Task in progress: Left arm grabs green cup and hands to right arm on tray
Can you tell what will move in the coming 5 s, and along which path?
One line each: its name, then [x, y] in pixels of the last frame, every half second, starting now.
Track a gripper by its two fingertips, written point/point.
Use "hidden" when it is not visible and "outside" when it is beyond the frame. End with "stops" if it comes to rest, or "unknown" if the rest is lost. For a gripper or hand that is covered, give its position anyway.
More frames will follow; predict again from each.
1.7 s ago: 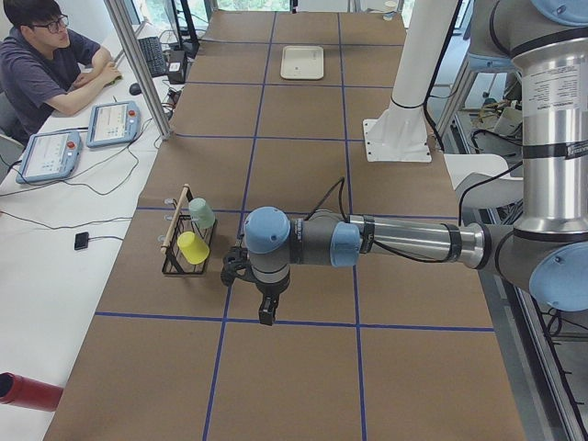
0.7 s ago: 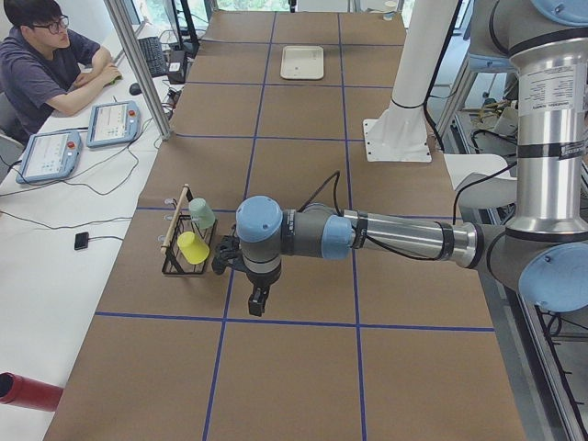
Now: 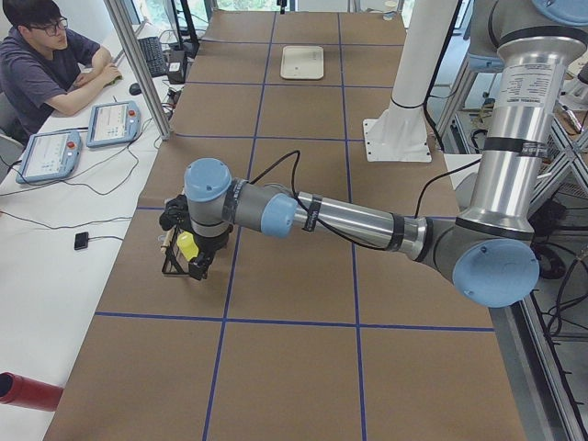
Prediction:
pale green cup: hidden hidden [202, 213] [202, 213] [202, 213] [202, 213] [202, 213] [202, 213] [202, 212] [200, 207] [200, 199]
robot's left gripper: [197, 270]/[215, 242] [184, 241]/[200, 216] [183, 213]/[195, 192] [196, 207]/[204, 189] [198, 212]/[207, 193] [196, 216]/[206, 198] [196, 218]/[206, 200] [196, 218]/[205, 200] [194, 217]/[201, 204] [191, 213]/[199, 200] [192, 201]/[200, 188]

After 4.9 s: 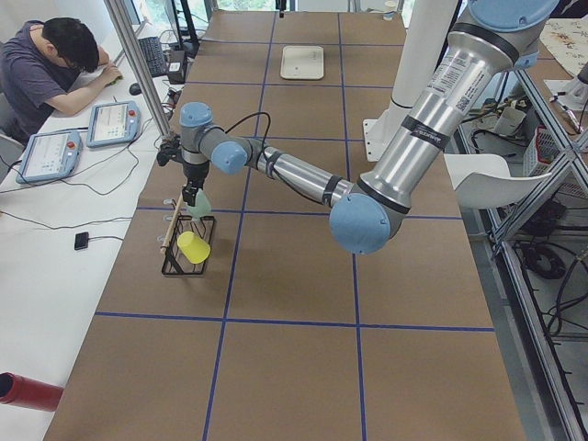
pale green cup: [198, 204] [202, 186] [206, 168] [210, 150] [237, 118] [260, 90] hidden hidden hidden hidden hidden
robot's left gripper: [191, 206]/[199, 193] [194, 190]/[202, 176] [193, 176]/[200, 162] [207, 155]/[210, 140] [241, 127]/[240, 110] [267, 96]/[264, 78] [287, 70]/[284, 51] [301, 46]/[297, 26] [304, 38]/[298, 18] [300, 42]/[294, 22] [299, 43]/[293, 23]
robot's right gripper: [280, 21]/[276, 14] [280, 21]/[276, 14] [273, 22]/[271, 15] [264, 34]/[267, 30] [256, 35]/[262, 40] [263, 29]/[266, 42] [280, 18]/[280, 37] [292, 6]/[292, 29] outside/[302, 22] [296, 4]/[297, 31] [290, 7]/[292, 34]

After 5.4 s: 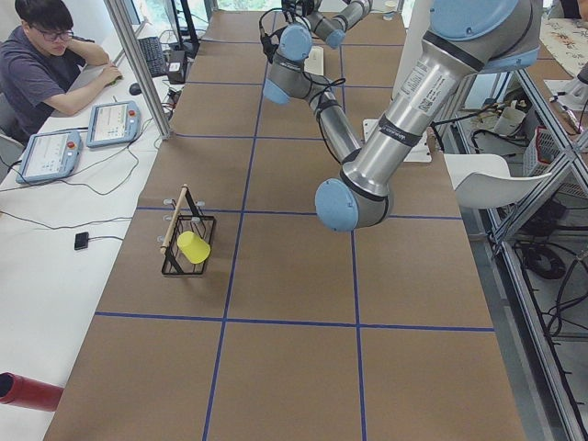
pale green cup: hidden hidden hidden hidden hidden hidden hidden hidden [280, 28] [267, 37] [267, 38]
robot's left gripper: [299, 43]/[292, 24] [300, 44]/[293, 25] [301, 44]/[295, 24] [303, 43]/[297, 24] [304, 42]/[298, 23] [304, 41]/[298, 22] [305, 44]/[297, 17] [304, 45]/[295, 17] [300, 54]/[291, 27] [283, 90]/[278, 63] [263, 120]/[261, 95]
robot's right gripper: [291, 6]/[293, 34] [293, 5]/[294, 33] [293, 3]/[294, 32] [294, 4]/[295, 32] [293, 7]/[295, 33] [293, 14]/[294, 27] [293, 20]/[293, 21] [290, 20]/[290, 21] [270, 25]/[271, 26] [259, 39]/[260, 39] [261, 43]/[261, 43]

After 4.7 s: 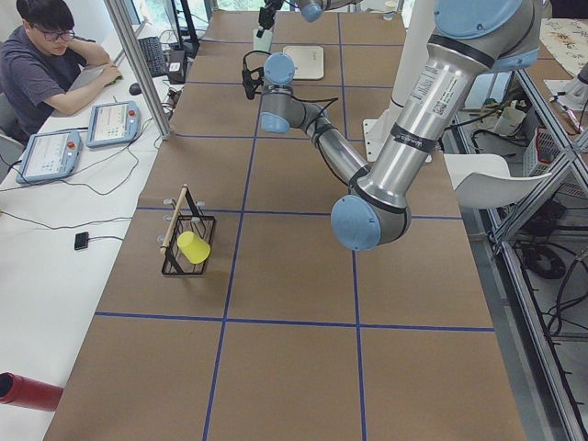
pale green cup: [263, 40] [269, 36] [276, 32] [282, 34] [288, 38] [294, 44] [299, 52] [303, 58] stops
robot's left gripper: [276, 100]/[272, 74] [256, 130]/[256, 106] [239, 158]/[245, 136] [230, 204]/[244, 185] [212, 255]/[231, 233] [209, 304]/[228, 277] [213, 316]/[231, 288] [213, 317]/[231, 288] [213, 315]/[231, 287] [215, 318]/[234, 289] [223, 325]/[241, 296]
robot's right gripper: [258, 41]/[258, 41] [265, 43]/[265, 43] [273, 40]/[273, 39] [282, 36]/[282, 36] [287, 41]/[287, 40] [294, 53]/[294, 52] [300, 58]/[300, 57] [302, 62]/[301, 55] [301, 54]/[299, 45] [293, 33]/[290, 24] [293, 8]/outside

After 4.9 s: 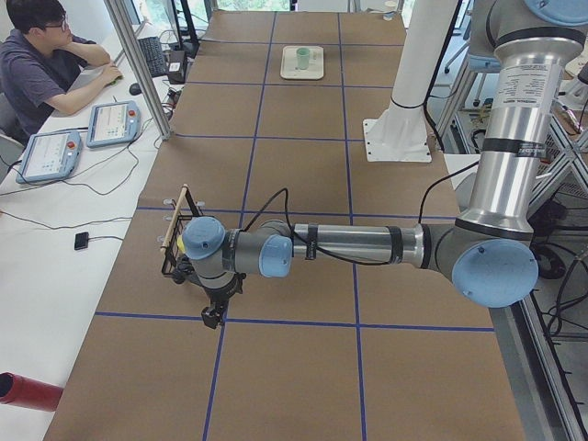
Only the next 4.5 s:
robot's left gripper: [221, 323]/[238, 294] [229, 332]/[246, 302] [247, 328]/[262, 297] [255, 325]/[269, 293] [252, 322]/[267, 291] [254, 324]/[268, 293] stops
robot's right gripper: [292, 14]/[288, 5] [301, 6]/outside stops

